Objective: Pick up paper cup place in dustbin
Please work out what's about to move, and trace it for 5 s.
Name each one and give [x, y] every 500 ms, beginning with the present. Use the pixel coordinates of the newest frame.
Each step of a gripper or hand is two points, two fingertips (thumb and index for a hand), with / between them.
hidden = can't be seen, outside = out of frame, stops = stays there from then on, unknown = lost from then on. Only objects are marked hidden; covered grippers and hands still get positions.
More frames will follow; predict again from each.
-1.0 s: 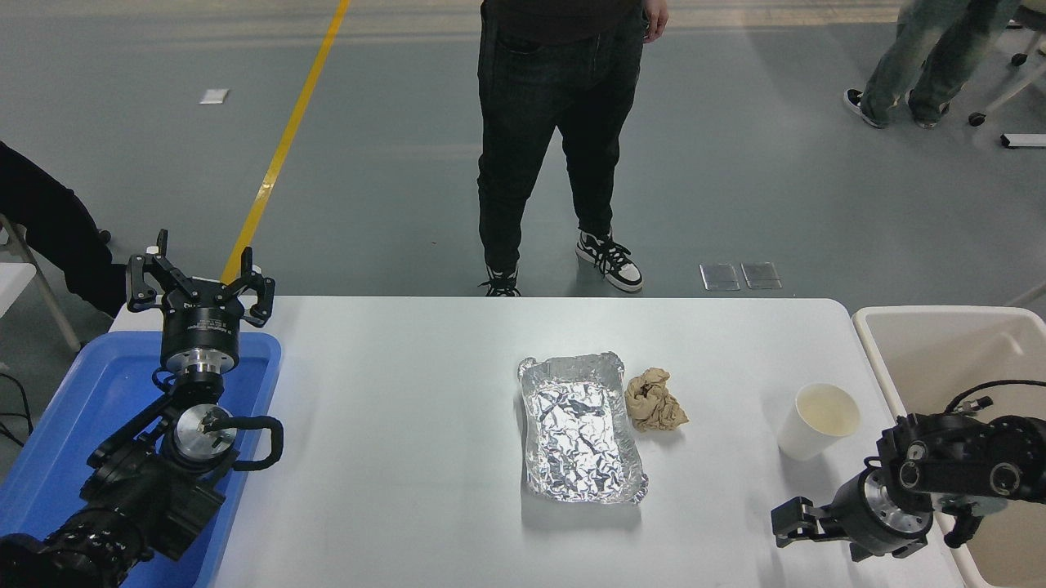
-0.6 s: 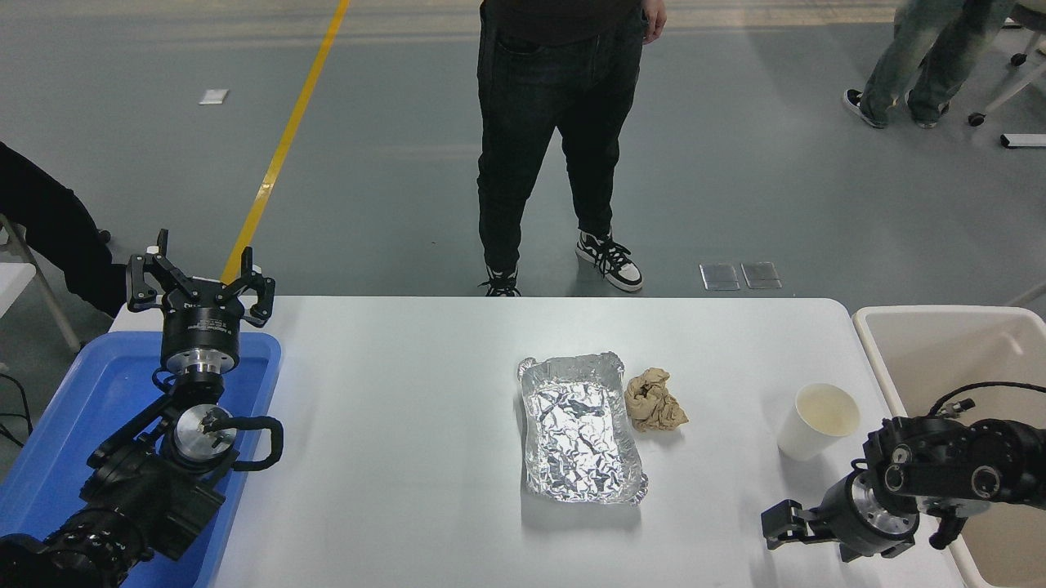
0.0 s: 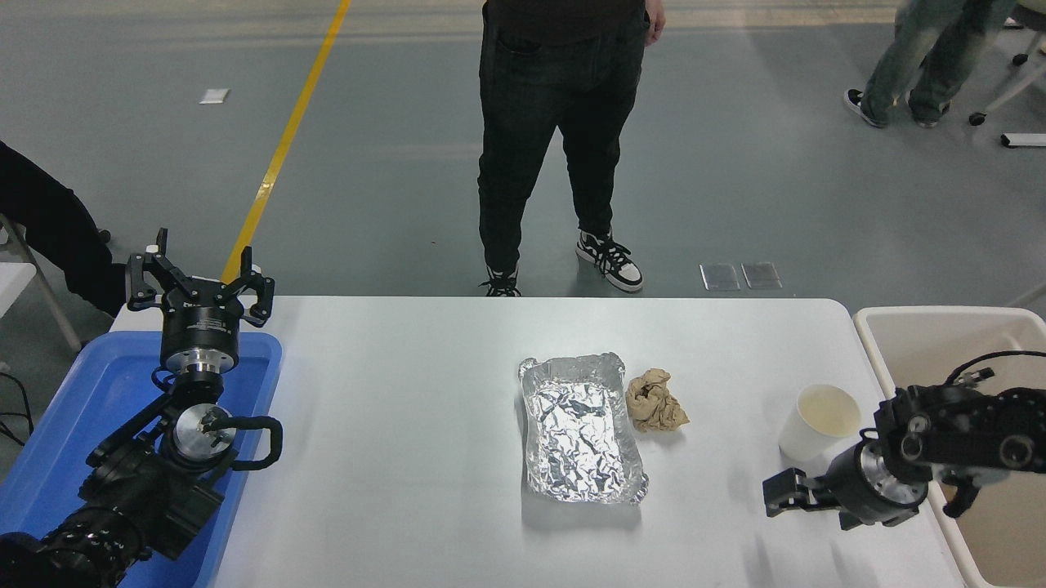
white paper cup: [819, 421] [819, 421] [819, 421] [819, 421] [819, 421] [819, 421] [819, 421] [819, 421] [819, 421] [814, 409] [833, 352]
robot's right gripper: [778, 515]/[847, 529] [823, 419]/[901, 434] [793, 315]/[881, 315] [768, 313]/[860, 300] [727, 314]/[817, 302] [791, 334]/[876, 318] [842, 385]/[921, 372] [832, 403]/[893, 398] [843, 418]/[855, 417] [843, 404]/[843, 404] [873, 356]/[873, 356]

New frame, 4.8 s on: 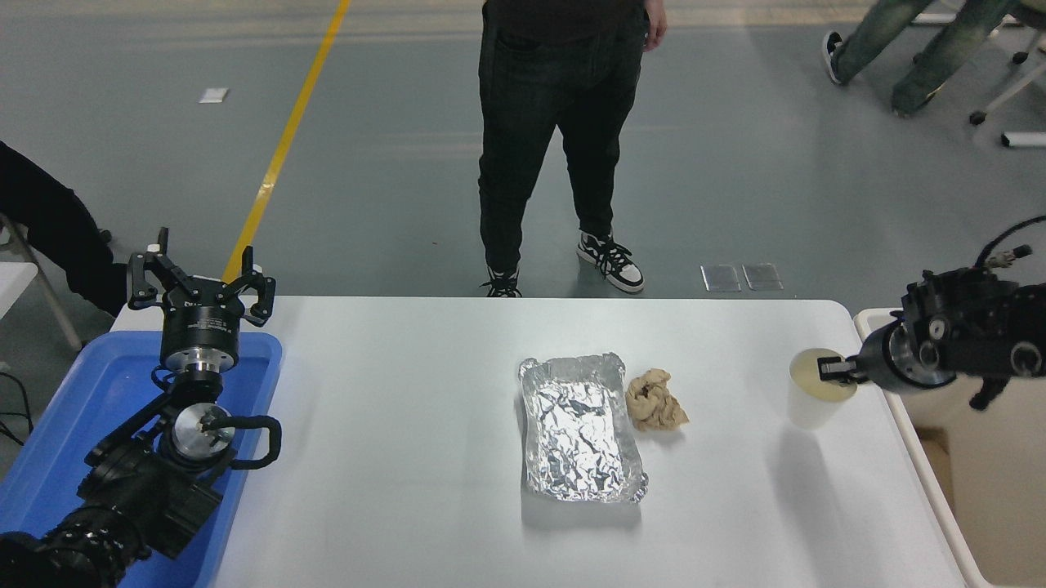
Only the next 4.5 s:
white paper cup: [819, 389] [853, 301] [942, 252] [1041, 255] hidden [1022, 444] hidden hidden hidden hidden
human hand on the right: [647, 36]/[646, 51] [647, 38]/[646, 53] [647, 39]/[646, 54] [647, 39]/[646, 54] [647, 38]/[646, 51] [652, 38]/[649, 51] [657, 54]/[654, 65] [681, 61]/[683, 71] [670, 16]/[677, 22] [655, 6]/[660, 11]
robot's right gripper: [849, 384]/[849, 384] [904, 284]/[904, 284] [974, 228]/[974, 228] outside outside outside [1010, 441]/outside [977, 328]/outside [799, 303]/[886, 306] [656, 373]/[749, 366]

